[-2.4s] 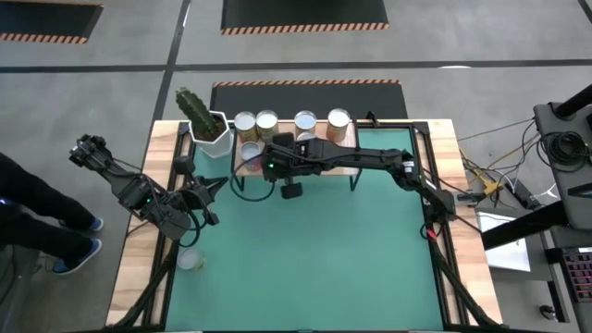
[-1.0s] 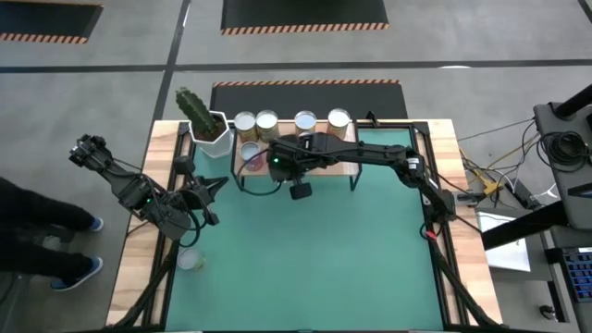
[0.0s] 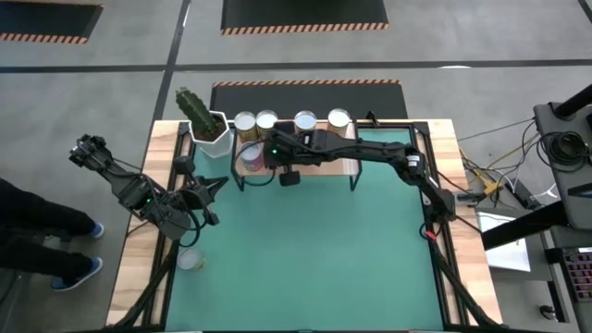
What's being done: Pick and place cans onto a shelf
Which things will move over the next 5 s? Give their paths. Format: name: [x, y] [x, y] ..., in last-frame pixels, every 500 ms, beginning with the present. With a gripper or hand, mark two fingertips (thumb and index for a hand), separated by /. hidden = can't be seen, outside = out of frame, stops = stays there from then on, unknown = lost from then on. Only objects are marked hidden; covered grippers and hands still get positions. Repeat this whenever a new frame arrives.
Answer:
robot's right gripper: [276, 152]/[276, 152] [281, 160]/[281, 160] [280, 161]/[280, 161] [279, 163]/[279, 163] [280, 185]/[280, 185] [284, 197]/[284, 197] [282, 163]/[282, 163] [281, 165]/[281, 165] [279, 160]/[279, 160] stops

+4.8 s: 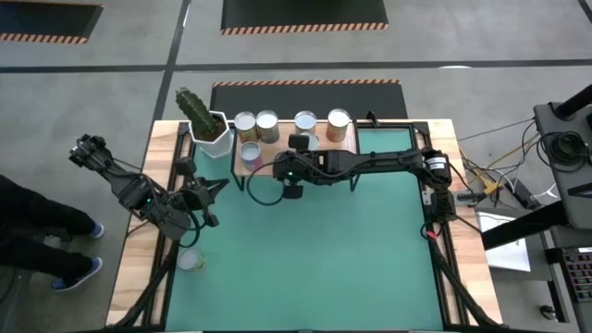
short silver can: [284, 159] [284, 159] [284, 161] [285, 163] [286, 165] [288, 166] [308, 166] hidden hidden hidden hidden
robot's right gripper: [282, 162]/[282, 162] [277, 164]/[278, 159] [280, 177]/[281, 161] [281, 177]/[281, 165] [280, 175]/[281, 170] [285, 174]/[285, 174] [302, 173]/[302, 173] [324, 168]/[324, 167] [333, 158]/[333, 158] [333, 161]/[333, 160] [331, 158]/[333, 151]

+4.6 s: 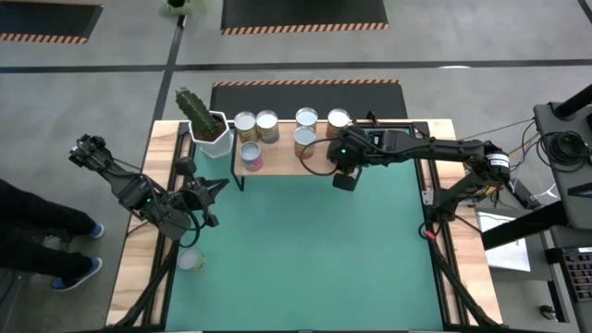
green-labelled can: [191, 259] [191, 259] [191, 259] [191, 259] [191, 259] hidden hidden hidden hidden [265, 215] [284, 178]
hand on the left: outside outside outside outside outside outside outside [48, 90]/[51, 96] [75, 138]/[79, 144] [90, 177]/[93, 183] [92, 199]/[94, 205]
hand on the right: outside outside outside outside outside outside outside [136, 43]/[145, 46] [142, 87]/[150, 89] [133, 110]/[142, 113] [138, 103]/[145, 106]
robot's left gripper: [228, 180]/[228, 180] [229, 180]/[229, 180] [235, 189]/[235, 189] [223, 246]/[223, 246] [198, 256]/[204, 266] [180, 248]/[193, 264] [182, 250]/[195, 266] [186, 253]/[198, 268] [214, 247]/[224, 263] [253, 203]/[261, 220] [276, 165]/[280, 184]
robot's right gripper: [333, 162]/[333, 159] [329, 160]/[331, 152] [304, 196]/[304, 191] [317, 204]/[317, 201] [325, 203]/[325, 199] stops

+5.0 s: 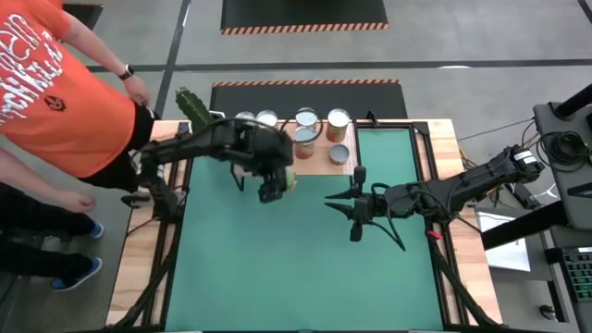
green-labelled can: [284, 178] hidden hidden hidden hidden [278, 156] stops
hand on the left: [92, 199]/[94, 205] [86, 185]/[86, 191] [86, 187]/[86, 194] [87, 189]/[87, 196] [86, 191]/[86, 199] [86, 186]/[86, 194] outside outside outside outside outside
robot's left gripper: [276, 165]/[280, 184] [272, 150]/[278, 168] [274, 147]/[280, 163] [275, 145]/[282, 162] [276, 140]/[282, 158] [282, 136]/[286, 157] [276, 176]/[279, 197] [256, 179]/[261, 194] [260, 190]/[261, 193] [263, 191]/[263, 191] [258, 193]/[258, 193]
robot's right gripper: [325, 202]/[325, 199] [325, 203]/[325, 199] [325, 203]/[325, 199] [325, 203]/[325, 200] [325, 203]/[325, 200] [326, 204]/[326, 200] [326, 203]/[326, 200] [321, 197]/[321, 197] [314, 191]/[314, 191] [299, 167]/[299, 167] [294, 151]/[294, 151]

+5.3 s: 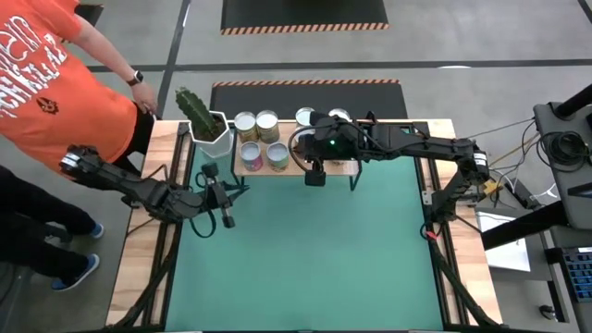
robot's left gripper: [249, 186]/[249, 186] [241, 175]/[241, 175] [242, 175]/[242, 175] [244, 175]/[244, 175] [244, 170]/[244, 170] [246, 147]/[246, 147] [247, 148]/[247, 148] [250, 148]/[250, 148] [247, 150]/[247, 150] [252, 154]/[252, 154] [252, 151]/[252, 151]

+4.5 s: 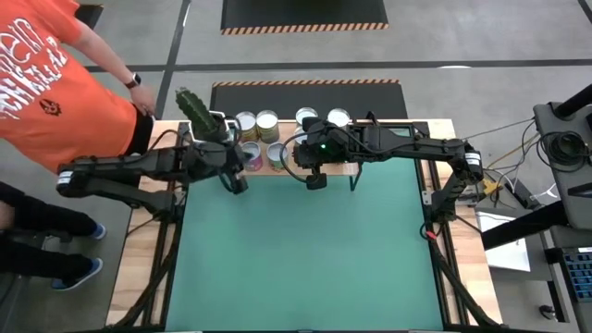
hand on the left: outside outside [80, 186]/[81, 193] [77, 185]/[79, 193] [75, 184]/[78, 192] [74, 183]/[77, 191] [74, 182]/[77, 190] [74, 183]/[77, 190] [74, 183]/[77, 191] [92, 169]/[94, 178] [110, 148]/[112, 157]
hand on the right: [142, 113]/[151, 116] [143, 110]/[151, 113] [143, 106]/[151, 110] [145, 109]/[152, 112] [145, 109]/[153, 112] [145, 108]/[153, 111] [145, 107]/[153, 111] [145, 108]/[153, 111] [145, 109]/[153, 112] [147, 96]/[155, 100] [146, 78]/[154, 82]
robot's left gripper: [252, 154]/[252, 154] [252, 151]/[252, 151] [248, 152]/[248, 152] [248, 147]/[248, 147] [257, 157]/[257, 157] [242, 148]/[242, 148] stops
robot's right gripper: [293, 155]/[293, 155] [293, 155]/[293, 155] [293, 155]/[293, 155] [293, 155]/[293, 155] [293, 153]/[293, 153] [294, 130]/[294, 130] [292, 125]/[292, 125] [291, 131]/[291, 131] [292, 130]/[292, 130] [294, 131]/[294, 131] [294, 142]/[294, 142]

